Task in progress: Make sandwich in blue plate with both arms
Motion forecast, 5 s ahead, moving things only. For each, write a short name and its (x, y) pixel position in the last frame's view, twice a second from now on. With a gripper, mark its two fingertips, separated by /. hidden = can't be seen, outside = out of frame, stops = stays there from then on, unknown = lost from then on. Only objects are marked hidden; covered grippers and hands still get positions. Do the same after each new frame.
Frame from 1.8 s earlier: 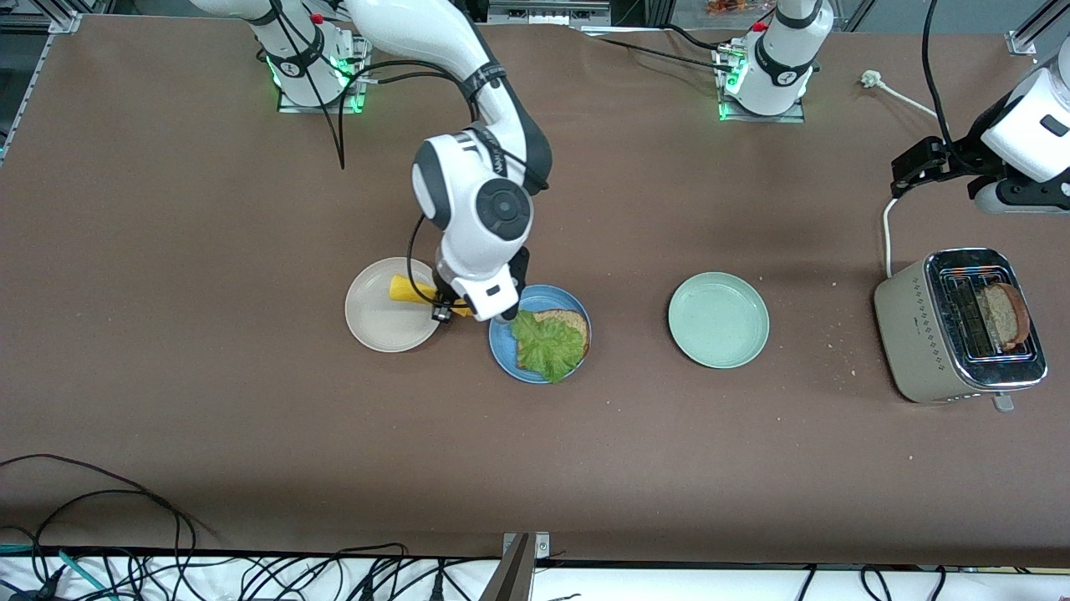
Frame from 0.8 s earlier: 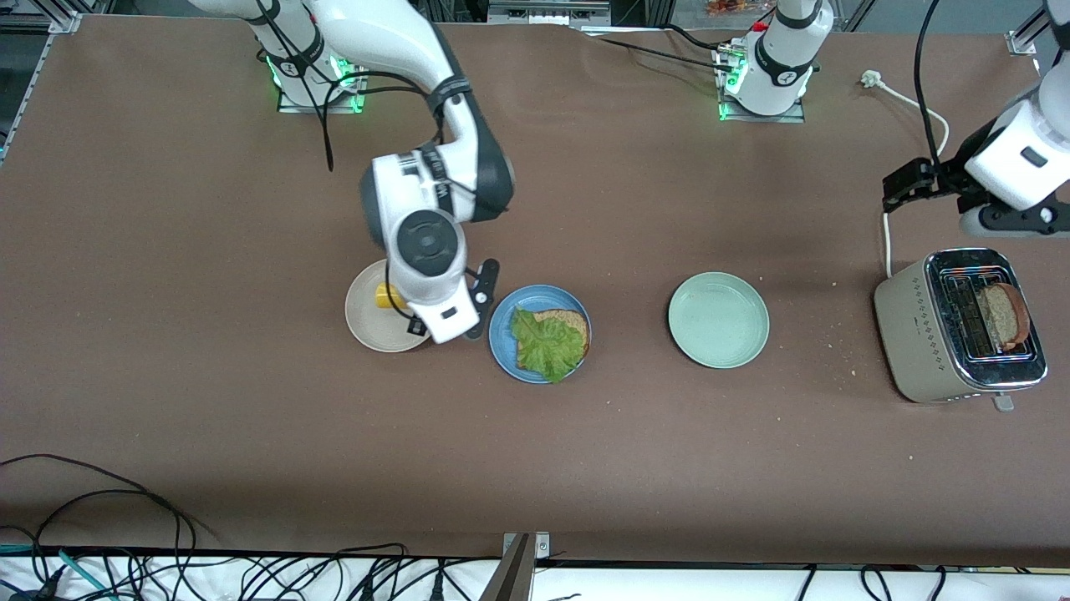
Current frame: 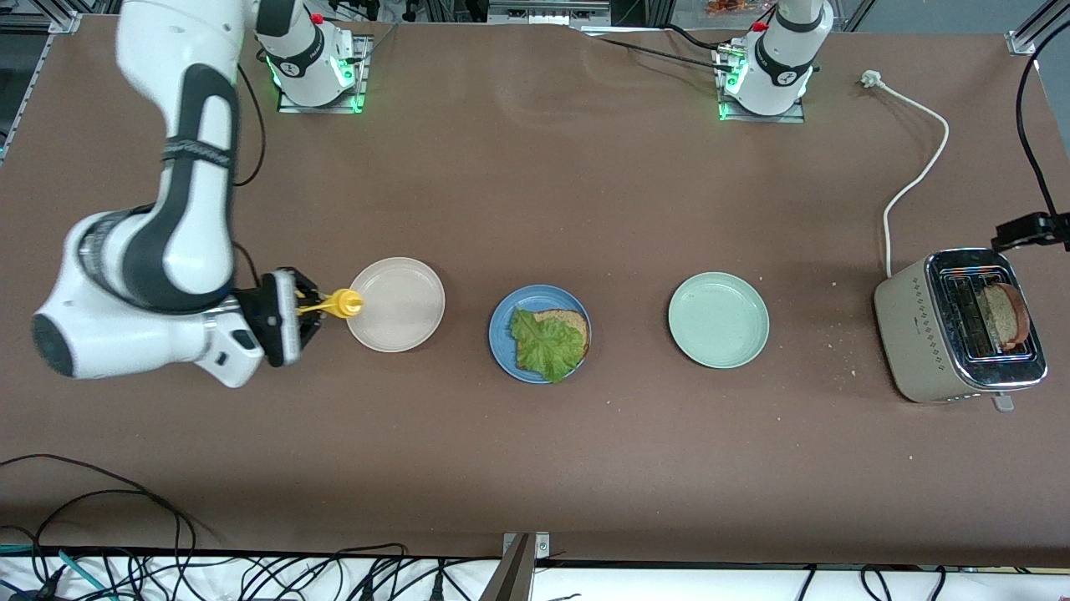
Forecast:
yellow mustard bottle: (341, 304) (300, 293) (301, 292) (304, 292) (307, 292) stops
slice of toast: (1000, 316) (1000, 316) (1000, 316) (1000, 316) (1002, 313) (1025, 292) (1033, 264) (995, 269) (903, 268) (781, 251) (647, 256)
robot's left gripper: (996, 247)/(1064, 245) (995, 288)/(1054, 285) (981, 298)/(1035, 294) (986, 299)/(1018, 297) (1002, 299)/(1008, 299) (1046, 263)/(1053, 263) (1068, 229)/outside (1022, 237)/(1028, 237) (927, 234)/(932, 235) (802, 224)/(806, 226) (669, 232)/(673, 234)
robot's right gripper: (334, 303)/(334, 301) (303, 294)/(302, 292) (308, 292)/(308, 290) (312, 291)/(312, 289) (312, 293)/(311, 289) (322, 297)/(320, 289) (308, 315)/(300, 279) (259, 323)/(252, 278) (213, 322)/(208, 274) (177, 297)/(177, 251) (122, 254)/(147, 214)

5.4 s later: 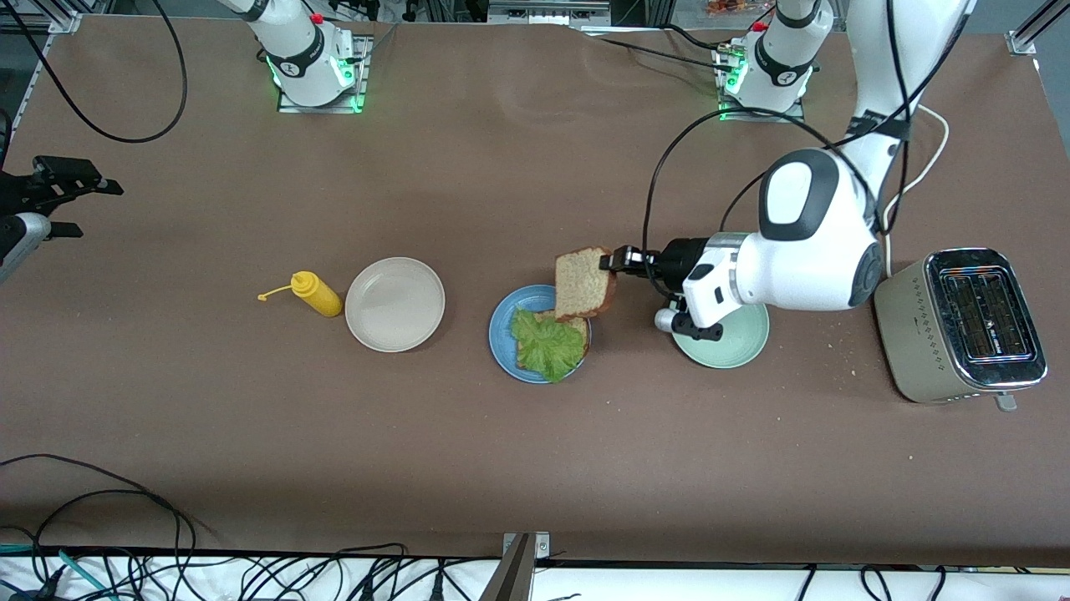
slice of toast: (582, 284) (546, 309) (535, 325) (539, 331) (543, 336) stops
robot's left gripper: (603, 261)/(606, 262) (561, 287)/(564, 288) (548, 301)/(551, 302) (546, 309)/(549, 310) (560, 320)/(578, 328) (579, 312)/(608, 328) (627, 307)/(659, 336) (693, 286)/(735, 324) (781, 207)/(835, 248) (843, 143)/(914, 162) (885, 157)/(958, 158)
robot's right gripper: (82, 229)/(120, 190) (81, 222)/(127, 189) (70, 207)/(132, 194) (73, 202)/(131, 198) (70, 172)/(134, 172) (76, 173)/(139, 183) (77, 184)/(140, 194) (76, 185)/(140, 194) (77, 197)/(140, 205) stops

